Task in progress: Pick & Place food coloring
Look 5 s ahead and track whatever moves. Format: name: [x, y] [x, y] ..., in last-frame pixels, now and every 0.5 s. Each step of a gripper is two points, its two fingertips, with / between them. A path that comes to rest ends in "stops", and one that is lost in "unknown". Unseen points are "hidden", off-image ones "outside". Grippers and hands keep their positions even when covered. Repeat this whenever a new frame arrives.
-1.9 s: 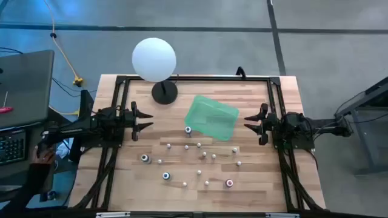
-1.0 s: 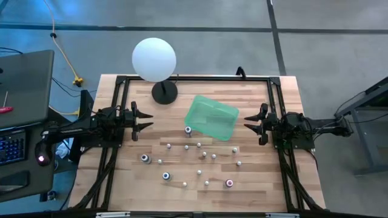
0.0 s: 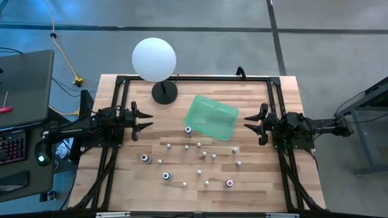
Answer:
robot's left gripper: [153, 118]/[154, 123] [153, 118]/[154, 123] [153, 118]/[154, 123] [153, 118]/[154, 123] [153, 118]/[154, 123] [153, 118]/[154, 123] [153, 118]/[154, 123] [153, 117]/[154, 123] [154, 119]/[154, 124] [153, 117]/[153, 121] [148, 109]/[147, 114]
robot's right gripper: [244, 124]/[244, 119] [244, 124]/[244, 119] [244, 124]/[244, 119] [244, 124]/[244, 119] [244, 124]/[244, 119] [244, 124]/[244, 119] [244, 124]/[244, 119] [244, 124]/[244, 119] [247, 120]/[247, 115] [242, 128]/[242, 122] [232, 121]/[232, 116]

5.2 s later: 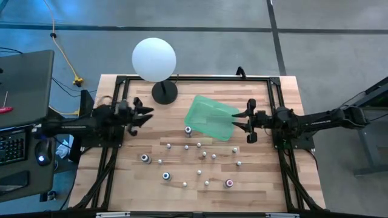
dark blue food coloring bottle: [188, 131] [188, 131] [188, 131] [188, 131] [188, 131] [190, 127] [194, 116] [197, 105] [198, 100] stops
robot's left gripper: [156, 110]/[156, 115] [190, 121]/[189, 126] [195, 129]/[195, 134] [196, 128]/[195, 133] [193, 126]/[193, 131] [194, 127]/[194, 127] [203, 111]/[204, 112] [203, 97]/[204, 98] [201, 95]/[201, 95] [199, 94]/[201, 96] [201, 89]/[203, 92]
robot's right gripper: [232, 122]/[231, 116] [232, 122]/[231, 116] [231, 123]/[231, 118] [231, 124]/[230, 118] [230, 124]/[230, 119] [230, 124]/[230, 119] [230, 124]/[230, 119] [230, 125]/[230, 119] [230, 125]/[230, 120] [237, 146]/[234, 141] [238, 170]/[234, 165]

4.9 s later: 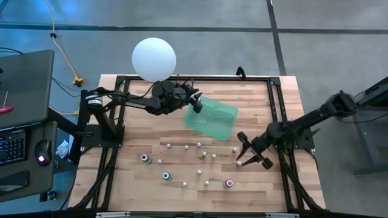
pink food coloring bottle: [229, 183] [229, 183] [228, 183] [223, 180] [212, 136] [199, 107] [193, 108] stops
robot's left gripper: [200, 90]/[202, 92] [203, 93]/[205, 96] [206, 100]/[208, 103] [205, 97]/[207, 101] [192, 86]/[195, 91] [190, 89]/[192, 93] [190, 92]/[192, 97] [189, 93]/[190, 98] [168, 127]/[166, 131] [156, 150]/[155, 154] [152, 161]/[150, 165]
robot's right gripper: [240, 167]/[236, 162] [231, 189]/[226, 184] [227, 189]/[223, 184] [219, 180]/[219, 178] [210, 116]/[211, 115] [194, 104]/[195, 103] [186, 104]/[187, 102] [185, 103]/[186, 100] [203, 111]/[203, 107] [206, 125]/[205, 120] [205, 124]/[205, 120]

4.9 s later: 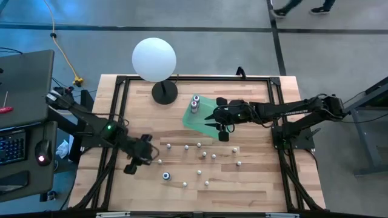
dark-tipped food coloring bottle: hidden hidden [146, 159] [146, 159] [146, 159] [147, 159] [148, 158] [149, 158] [149, 158] [159, 153] [177, 121]
robot's left gripper: [152, 161]/[150, 165] [151, 159]/[150, 164] [148, 160]/[148, 164] [146, 154]/[145, 159] [143, 153]/[143, 158] [144, 155]/[144, 159] [147, 154]/[146, 158] [148, 154]/[148, 158] [147, 154]/[147, 156] [156, 149]/[156, 150] [174, 117]/[174, 118]

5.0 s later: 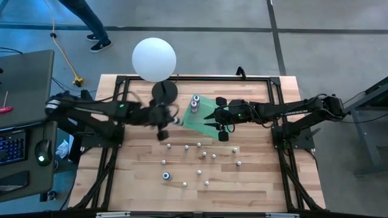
dark-tipped food coloring bottle: [177, 121] [184, 118] [191, 116] [192, 114] stops
robot's left gripper: [174, 117]/[174, 118] [185, 106]/[185, 106] [188, 109]/[189, 110] [190, 112]/[190, 113] [190, 111]/[190, 112] [191, 107]/[193, 111] [190, 118]/[191, 123] [172, 165]/[170, 170] [167, 172]/[166, 178] stops

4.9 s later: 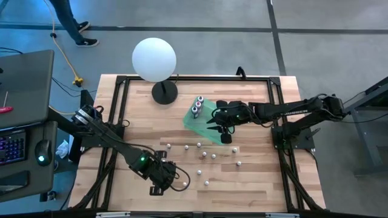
robot's left gripper: [166, 173]/[166, 178] [167, 172]/[167, 173] [180, 134]/[180, 135] [186, 113]/[187, 114] [185, 114]/[185, 114] [188, 112]/[188, 115] [192, 106]/[192, 111] [199, 99]/[199, 104] stops
robot's right gripper: [207, 128]/[207, 124] [207, 128]/[207, 123] [206, 127]/[206, 123] [211, 130]/[211, 126] [211, 130]/[211, 126] [211, 131]/[211, 127] [220, 155]/[218, 150] [237, 148]/[237, 144] [236, 151]/[236, 148] [234, 154]/[234, 150] [234, 154]/[233, 151]

